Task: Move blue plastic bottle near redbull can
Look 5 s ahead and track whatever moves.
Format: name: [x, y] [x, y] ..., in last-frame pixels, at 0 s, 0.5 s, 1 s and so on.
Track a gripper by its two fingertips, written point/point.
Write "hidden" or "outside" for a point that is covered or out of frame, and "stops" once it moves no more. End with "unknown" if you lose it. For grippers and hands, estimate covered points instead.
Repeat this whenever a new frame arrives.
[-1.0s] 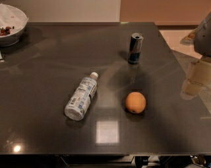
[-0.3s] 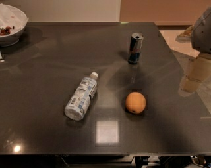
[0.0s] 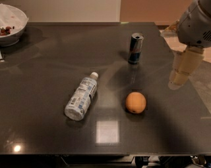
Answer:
blue-labeled plastic bottle: [82, 97] [82, 97] [82, 97] [82, 97] [82, 97] [82, 97] [82, 97] [82, 97] [81, 97] [84, 92] [93, 83]
robot gripper: [161, 34]/[173, 88] [137, 31]/[155, 82] [111, 32]/[135, 81] [93, 42]/[123, 85] [75, 51]/[111, 90] [68, 61]/[109, 93] [64, 70]/[107, 96] [70, 79]/[101, 98] [76, 89]/[95, 99] [81, 84]/[96, 94] [92, 73]/[105, 84]

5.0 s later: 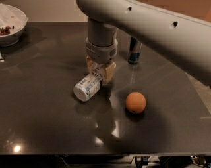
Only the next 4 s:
blue-labeled plastic bottle: [93, 83] [108, 74] [123, 69] [135, 66] [142, 63] [147, 60] [148, 59] [147, 60] [146, 60]
robot gripper: [92, 73]/[105, 84] [107, 66]/[119, 77] [123, 61]/[134, 73] [135, 58]/[145, 71] [143, 55]/[150, 68] [148, 53]/[154, 66] [149, 50]/[154, 66] [147, 47]/[154, 67] [145, 44]/[153, 68]

